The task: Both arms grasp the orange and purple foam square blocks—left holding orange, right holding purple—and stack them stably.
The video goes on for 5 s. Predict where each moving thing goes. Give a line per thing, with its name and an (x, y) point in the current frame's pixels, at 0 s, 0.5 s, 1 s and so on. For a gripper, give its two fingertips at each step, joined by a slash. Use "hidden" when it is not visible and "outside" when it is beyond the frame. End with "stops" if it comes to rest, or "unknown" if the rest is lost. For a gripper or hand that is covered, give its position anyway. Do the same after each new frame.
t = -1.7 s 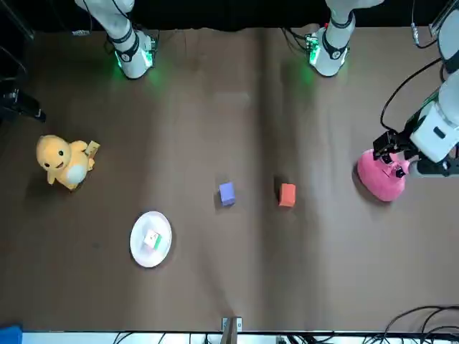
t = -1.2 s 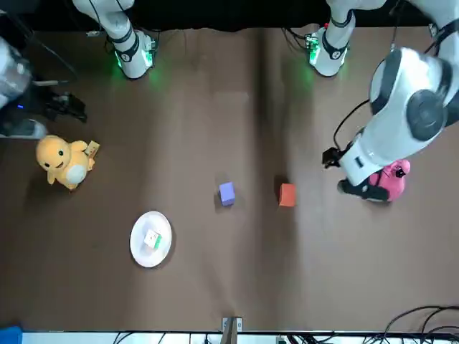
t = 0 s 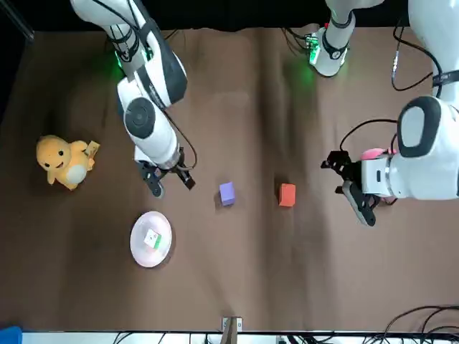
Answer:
purple foam block: (227, 193) (227, 193) (227, 193) (227, 193) (227, 195) (228, 195) (228, 193) (226, 188) (224, 183) (222, 183) (226, 181)
left gripper: (191, 187)/(184, 162) (206, 193)/(201, 169) (219, 199)/(214, 176) (225, 204)/(221, 182) (227, 205)/(225, 184) (229, 205)/(226, 185) (229, 203)/(227, 184) (227, 198)/(226, 179) (224, 195)/(223, 175) (223, 195)/(221, 174) (225, 194)/(225, 173)
right gripper: (321, 166)/(336, 191) (316, 166)/(318, 199) (310, 171)/(307, 205) (304, 174)/(301, 206) (296, 174)/(294, 204) (292, 174)/(291, 202) (290, 175)/(289, 202) (289, 176)/(288, 203) (288, 179)/(288, 205) (287, 179)/(286, 206) (285, 182)/(284, 205)

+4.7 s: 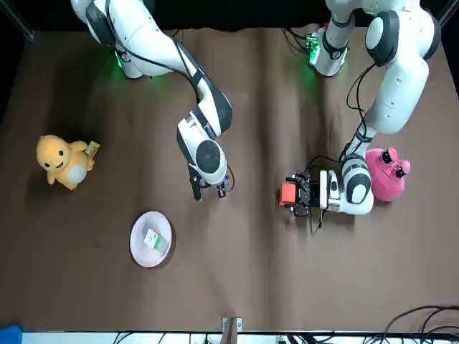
purple foam block: (222, 183) (228, 180) (232, 175) (232, 176) (232, 176) (242, 176) (240, 179) (240, 185) stops
orange foam block: (288, 194) (285, 194) (279, 194) (253, 185) (250, 190) (242, 191) stops
left gripper: (222, 195)/(221, 174) (227, 194)/(228, 172) (231, 189)/(232, 167) (230, 190)/(232, 168) (229, 190)/(232, 168) (240, 189)/(242, 168) (238, 191)/(241, 171) (237, 196)/(240, 177) stops
right gripper: (286, 179)/(285, 206) (284, 183)/(283, 204) (279, 183)/(278, 203) (253, 175)/(251, 195) (251, 179)/(249, 200) (244, 181)/(241, 200) stops

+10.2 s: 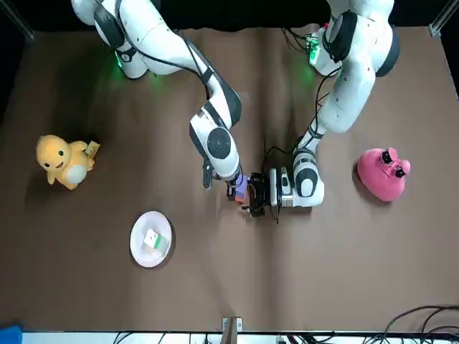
left gripper: (232, 200)/(237, 173) (228, 201)/(234, 173) (223, 203)/(228, 174) (213, 203)/(218, 174) (169, 195)/(172, 173) (125, 186)/(126, 172) (87, 168)/(86, 158) (57, 136)/(53, 122) (41, 121)/(37, 104) stops
right gripper: (244, 181)/(242, 208) (247, 182)/(246, 209) (256, 186)/(254, 212) (270, 192)/(268, 219) (280, 191)/(280, 221) (290, 190)/(292, 224) (297, 188)/(302, 222) (301, 185)/(308, 213) (309, 183)/(315, 203) (319, 182)/(323, 193) (332, 181)/(333, 187)

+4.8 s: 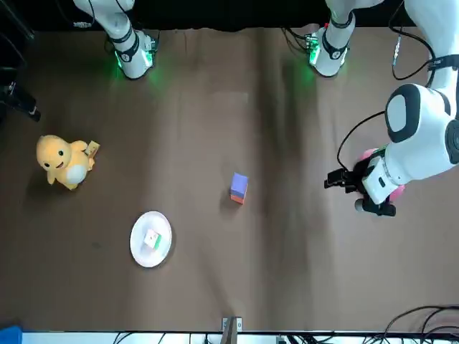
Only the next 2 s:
right gripper: (325, 182)/(327, 187) (343, 177)/(344, 186) (371, 156)/(372, 167) (375, 145)/(376, 157) (377, 138)/(379, 150)

